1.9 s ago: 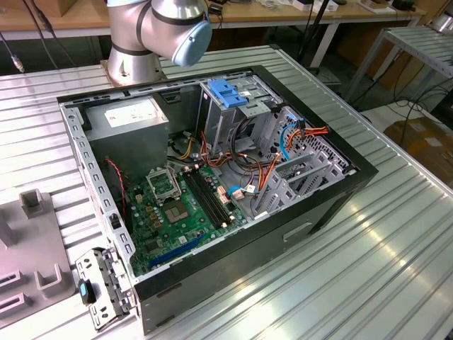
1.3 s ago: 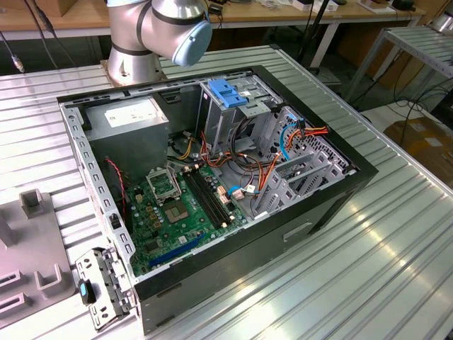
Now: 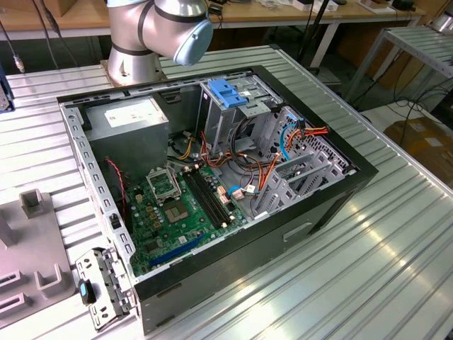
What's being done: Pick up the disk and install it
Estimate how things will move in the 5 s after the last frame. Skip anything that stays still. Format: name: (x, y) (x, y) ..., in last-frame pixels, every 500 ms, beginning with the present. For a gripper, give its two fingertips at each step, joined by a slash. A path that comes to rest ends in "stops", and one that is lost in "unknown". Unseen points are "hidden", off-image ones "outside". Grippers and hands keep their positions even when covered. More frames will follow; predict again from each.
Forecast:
hard disk in blue caddy: (4, 93) (7, 84) (10, 74) (13, 67) (15, 64) (17, 62) (19, 60) (22, 58) (25, 56) (28, 55) (33, 54)

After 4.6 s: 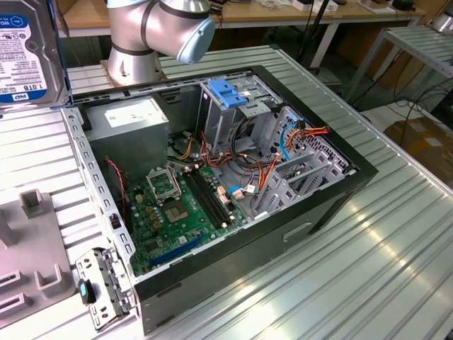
hard disk in blue caddy: (29, 55) (33, 54) (38, 53) (42, 52) (47, 51) (51, 51) (57, 50) (62, 50) (72, 50) (81, 49) (91, 49)
gripper: outside outside outside outside outside (4, 16)/(8, 29) (13, 16)/(17, 29) (22, 16)/(27, 29) (33, 16)/(38, 28) (44, 16)/(49, 28) (53, 16)/(58, 28)

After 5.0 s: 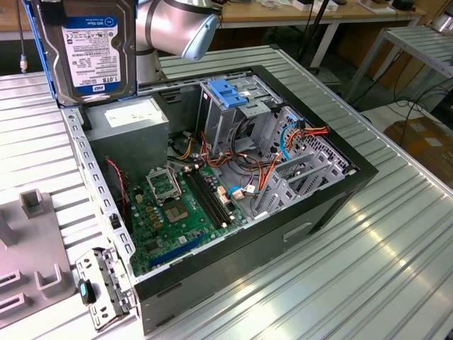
hard disk in blue caddy: (91, 49) (97, 49) (104, 48) (110, 48) (116, 48) (122, 51) (129, 53) (140, 55) (151, 55) (162, 55) (172, 55)
gripper: (53, 16)/(58, 28) (61, 16)/(67, 28) (70, 16)/(76, 28) (76, 16)/(83, 27) (85, 16)/(92, 27) (90, 18)/(96, 29) (98, 22)/(106, 34) (110, 24)/(117, 36) (121, 26)/(129, 37) (135, 27)/(143, 39) (147, 28)/(155, 39)

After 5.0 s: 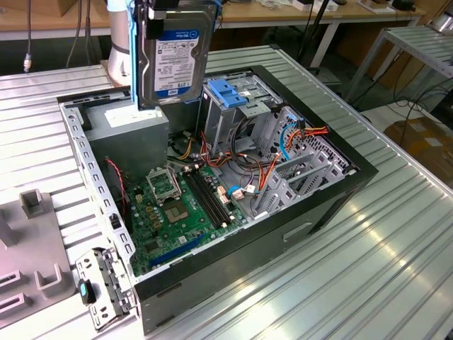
hard disk in blue caddy: (172, 55) (176, 55) (180, 55) (181, 55) (181, 56) (183, 57) (184, 58) (185, 60) (187, 62) (188, 64) (190, 66)
gripper: (147, 28)/(155, 39) (156, 28)/(165, 39) (156, 28)/(165, 39) (157, 28)/(165, 39) (157, 29)/(166, 40) (159, 31)/(168, 42) (159, 32)/(169, 43) (161, 33)/(170, 45) (162, 35)/(171, 46) (164, 37)/(173, 48) (166, 40)/(176, 52)

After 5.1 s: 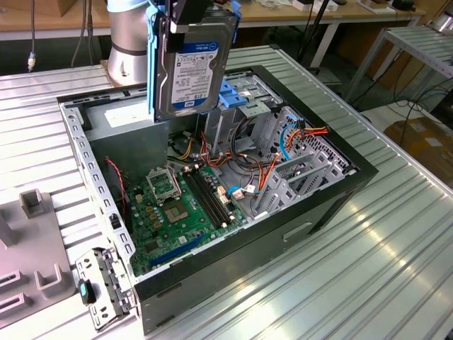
hard disk in blue caddy: (190, 67) (192, 69) (194, 71) (196, 73) (197, 74) (198, 76) (200, 79) (206, 87) (213, 95) (219, 96) (227, 95)
gripper: (166, 40)/(176, 52) (168, 42)/(178, 55) (170, 44)/(180, 57) (171, 46)/(181, 58) (171, 46)/(181, 58) (171, 46)/(181, 59) (176, 52)/(186, 65) (184, 62)/(194, 76) (189, 69)/(200, 83) (194, 71)/(206, 85) (203, 71)/(214, 84)

